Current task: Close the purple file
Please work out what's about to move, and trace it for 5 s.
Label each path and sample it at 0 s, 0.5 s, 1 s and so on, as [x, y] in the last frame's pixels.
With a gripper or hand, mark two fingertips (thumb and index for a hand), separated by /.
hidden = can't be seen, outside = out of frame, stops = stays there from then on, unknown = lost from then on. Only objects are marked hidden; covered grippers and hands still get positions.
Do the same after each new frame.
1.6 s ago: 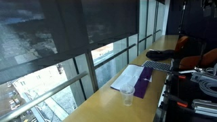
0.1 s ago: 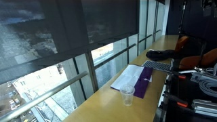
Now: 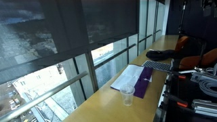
human hand: outside outside outside outside outside outside outside [213, 49]/[209, 51] [210, 51]/[206, 53] [209, 54]/[204, 56] [210, 52]/[205, 54]
gripper: [207, 16]/outside [207, 16]/outside [206, 17]/[215, 18] [185, 23]/[188, 26] [171, 28]/[171, 32] [158, 40]/[157, 44] [154, 47]/[153, 52] [152, 45]/[150, 50] [144, 47]/[142, 51] [146, 50]/[143, 54] [146, 53]/[145, 56]

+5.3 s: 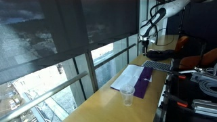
gripper: [146, 53]/[145, 56] [145, 54]/[144, 57] [139, 59]/[137, 62] [137, 62]/[135, 64] [137, 62]/[135, 64] [137, 63]/[135, 65] [138, 63]/[136, 65] [138, 64]/[136, 66] [138, 66]/[137, 67] stops

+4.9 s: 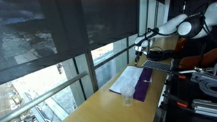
purple file: [132, 82] [132, 82] [132, 82] [132, 82] [132, 84] [131, 86] [131, 86] [133, 81] [135, 78] [137, 75] [135, 80]
clear plastic cup: [127, 95] [127, 95] [127, 95] [127, 95] [127, 96] [126, 98] [126, 99] stops
gripper: [136, 65]/[136, 65] [137, 65]/[136, 66] [139, 65]/[137, 66] [139, 66]/[138, 67] [139, 68]/[138, 69] [138, 69]/[138, 69] [138, 67]/[138, 67] [138, 62]/[138, 62] [139, 59]/[139, 59] [138, 55]/[138, 55] [132, 57]/[132, 57]

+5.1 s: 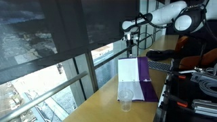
purple file: [135, 81] [134, 83] [131, 83] [129, 88] [129, 91] [132, 87] [134, 78] [130, 72] [128, 72] [127, 73] [126, 74]
clear plastic cup: [126, 100] [126, 103] [126, 104] [130, 110] [135, 117] [137, 119] stops
gripper: [132, 58]/[132, 58] [128, 59]/[128, 59] [126, 58]/[126, 58] [121, 61]/[121, 61] [120, 64]/[120, 64] [122, 62]/[122, 62] [126, 57]/[126, 57] [123, 53]/[123, 53] [118, 56]/[118, 56] [117, 58]/[117, 58] [118, 54]/[118, 54]

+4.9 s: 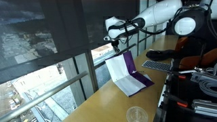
purple file: [126, 74] [125, 74] [122, 76] [119, 76] [116, 77] [114, 82] [114, 84] [114, 84] [115, 84] [118, 81] [119, 77]
gripper: [118, 55]/[118, 55] [116, 55]/[116, 55] [113, 58]/[113, 58] [111, 57]/[111, 57] [110, 57]/[110, 57] [106, 60]/[106, 60] [106, 60]/[106, 60] [106, 60]/[106, 60] [107, 59]/[107, 59] [109, 59]/[109, 59] [110, 54]/[110, 54]

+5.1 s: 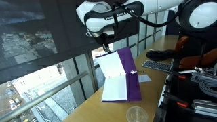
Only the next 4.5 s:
purple file: [120, 76] [121, 70] [128, 68] [131, 71] [125, 75] [122, 80] [121, 84] stops
gripper: [110, 53]/[110, 53] [110, 44]/[110, 45] [115, 44]/[115, 44] [119, 50]/[119, 50] [119, 59]/[119, 59] [117, 65]/[118, 66] [114, 67]/[118, 71] [110, 67]/[113, 73] [107, 64]/[109, 69] [105, 61]/[107, 65]

